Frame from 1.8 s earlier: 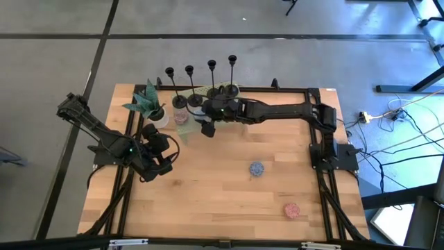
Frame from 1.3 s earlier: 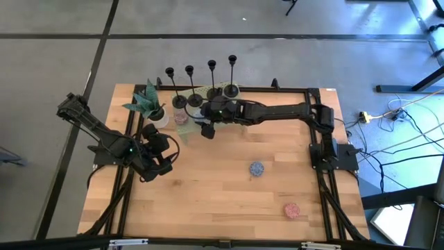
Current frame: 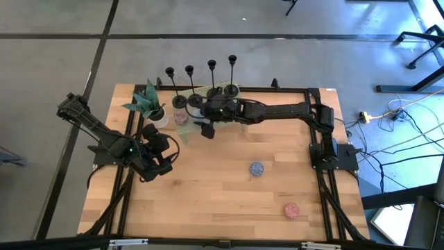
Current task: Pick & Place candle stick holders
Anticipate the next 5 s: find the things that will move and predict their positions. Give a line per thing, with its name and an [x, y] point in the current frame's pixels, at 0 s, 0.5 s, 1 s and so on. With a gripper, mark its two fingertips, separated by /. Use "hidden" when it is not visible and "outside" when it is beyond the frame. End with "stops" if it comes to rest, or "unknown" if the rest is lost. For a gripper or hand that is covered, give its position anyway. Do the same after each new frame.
robot's right gripper: [194, 122]/[197, 108] [194, 124]/[196, 110] [194, 124]/[196, 110] [194, 124]/[196, 110] [195, 123]/[197, 108] [194, 121]/[198, 104] [195, 123]/[198, 106] [200, 130]/[202, 113] [228, 148]/[230, 130] [251, 148]/[257, 131] [261, 160]/[269, 144]

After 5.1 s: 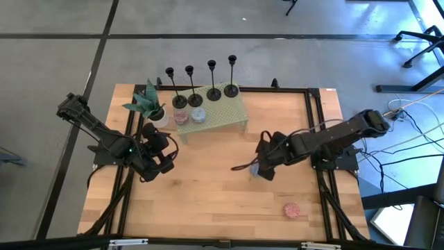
dark blue patterned candle tin: [257, 169] hidden hidden hidden hidden hidden hidden hidden hidden [229, 112] [229, 112]
robot's left gripper: [171, 135]/[178, 150] [171, 134]/[179, 149] [171, 134]/[179, 149] [171, 135]/[179, 149] [171, 135]/[179, 149] [171, 135]/[179, 149] [171, 135]/[179, 149] [171, 135]/[179, 149] [170, 142]/[177, 157] [166, 155]/[171, 170] [169, 150]/[172, 166]
robot's right gripper: [260, 165]/[267, 149] [252, 173]/[257, 156] [250, 172]/[259, 158] [251, 173]/[263, 162] [248, 174]/[260, 163] [252, 176]/[262, 166] [252, 175]/[261, 166] [242, 169]/[250, 160] [228, 141]/[236, 130] [227, 119]/[235, 109] [227, 118]/[235, 109]

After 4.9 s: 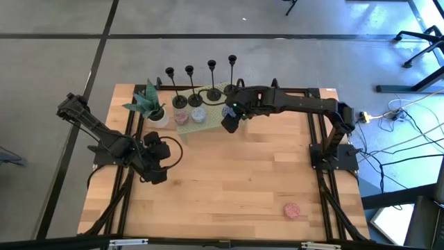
dark blue patterned candle tin: [229, 112] [229, 113] [228, 114] [228, 114] [228, 114] [228, 114] [228, 114] [228, 113] [224, 112] [219, 111] [217, 112]
robot's left gripper: [169, 150]/[172, 166] [169, 150]/[172, 166] [169, 150]/[172, 166] [169, 150]/[172, 166] [169, 150]/[172, 166] [169, 150]/[172, 166] [169, 150]/[172, 166] [173, 148]/[172, 164] [184, 155]/[182, 172] stops
robot's right gripper: [227, 118]/[235, 109] [226, 121]/[234, 111] [226, 121]/[234, 111] [226, 121]/[234, 111] [226, 121]/[234, 111] [226, 121]/[234, 111] [226, 121]/[234, 111] [226, 121]/[234, 111] [222, 116]/[232, 107] [216, 117]/[225, 108] [214, 118]/[223, 109]

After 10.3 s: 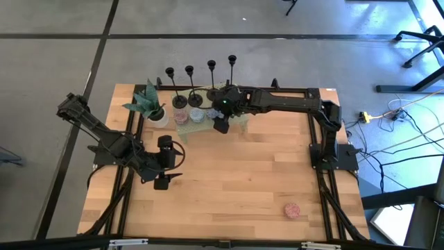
pink patterned candle tin: [291, 210] [291, 210] [291, 210] [291, 210] [291, 210] hidden hidden hidden hidden hidden [279, 189]
robot's left gripper: [183, 156]/[182, 173] [183, 156]/[182, 173] [184, 146]/[186, 164] [185, 131]/[193, 146] [193, 132]/[199, 148] [193, 129]/[199, 145] [193, 129]/[200, 144] [193, 129]/[200, 144] [193, 129]/[200, 144] [193, 129]/[200, 145] [199, 146]/[196, 163]
robot's right gripper: [213, 119]/[218, 107] [219, 122]/[224, 109] [253, 159]/[258, 146] [279, 194]/[283, 178] [296, 197]/[304, 183] [290, 204]/[302, 194] [286, 216]/[299, 209] [288, 216]/[300, 209] [284, 212]/[297, 206] [281, 202]/[293, 196] [276, 197]/[288, 191]

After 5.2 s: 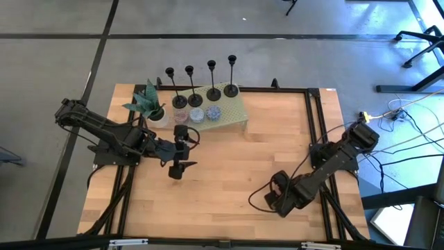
pink patterned candle tin: [279, 189] [269, 178] hidden hidden hidden [237, 108] stops
robot's left gripper: [199, 144]/[197, 162] [199, 143]/[197, 160] [199, 143]/[197, 160] [199, 143]/[197, 160] [198, 138]/[198, 156] [198, 138]/[198, 155] [198, 138]/[198, 155] [198, 138]/[198, 155] [198, 137]/[199, 154] [196, 130]/[199, 148] [196, 132]/[199, 144]
robot's right gripper: [274, 195]/[286, 188] [265, 183]/[277, 178] [248, 160]/[259, 151] [236, 123]/[246, 115] [234, 116]/[243, 107] [233, 116]/[242, 107] [231, 115]/[240, 106] [231, 112]/[239, 101] [239, 118]/[246, 106] [243, 119]/[246, 116] [241, 114]/[243, 112]

